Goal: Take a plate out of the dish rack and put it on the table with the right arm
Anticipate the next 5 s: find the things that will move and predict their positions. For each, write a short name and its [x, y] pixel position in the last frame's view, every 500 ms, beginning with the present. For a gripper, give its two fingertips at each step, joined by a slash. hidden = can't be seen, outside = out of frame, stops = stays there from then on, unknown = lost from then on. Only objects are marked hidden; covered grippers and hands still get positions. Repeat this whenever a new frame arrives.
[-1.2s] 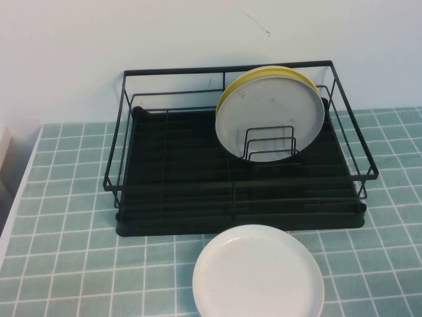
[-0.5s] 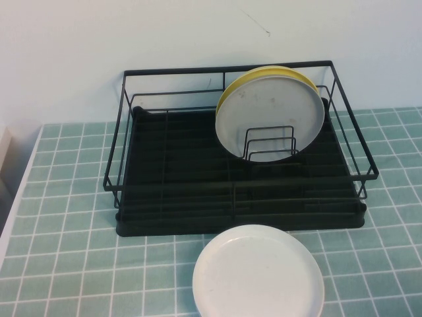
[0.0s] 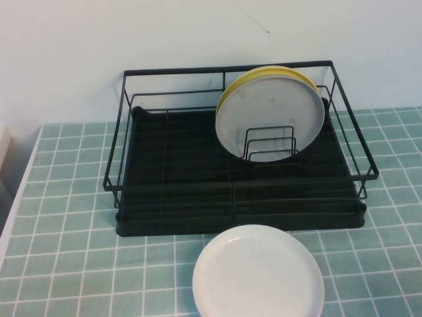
grey plate: [270, 119] [270, 119] [270, 119] [270, 119] [270, 119] [270, 119] [263, 108] [261, 92] [281, 105] [282, 246] [272, 260]
robot's right gripper: outside outside outside [341, 84]/[349, 59] [311, 87]/[317, 63] [292, 98]/[297, 75] [293, 95]/[295, 87] [288, 49]/[290, 43] [345, 83]/[349, 80] [333, 242]/[337, 241] [303, 239]/[308, 239]

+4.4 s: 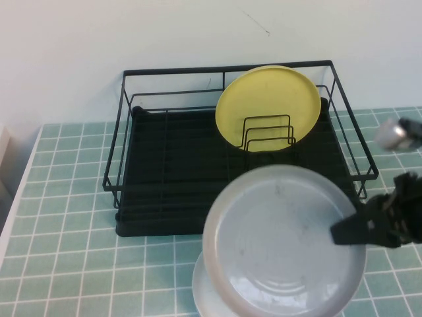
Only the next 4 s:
grey plate: [284, 244] [274, 257] [264, 271] [256, 281] stops
robot's right gripper: [337, 232]/[341, 231] [308, 243]/[311, 243] [307, 264]/[317, 260] [358, 203]/[358, 202] outside outside outside outside outside

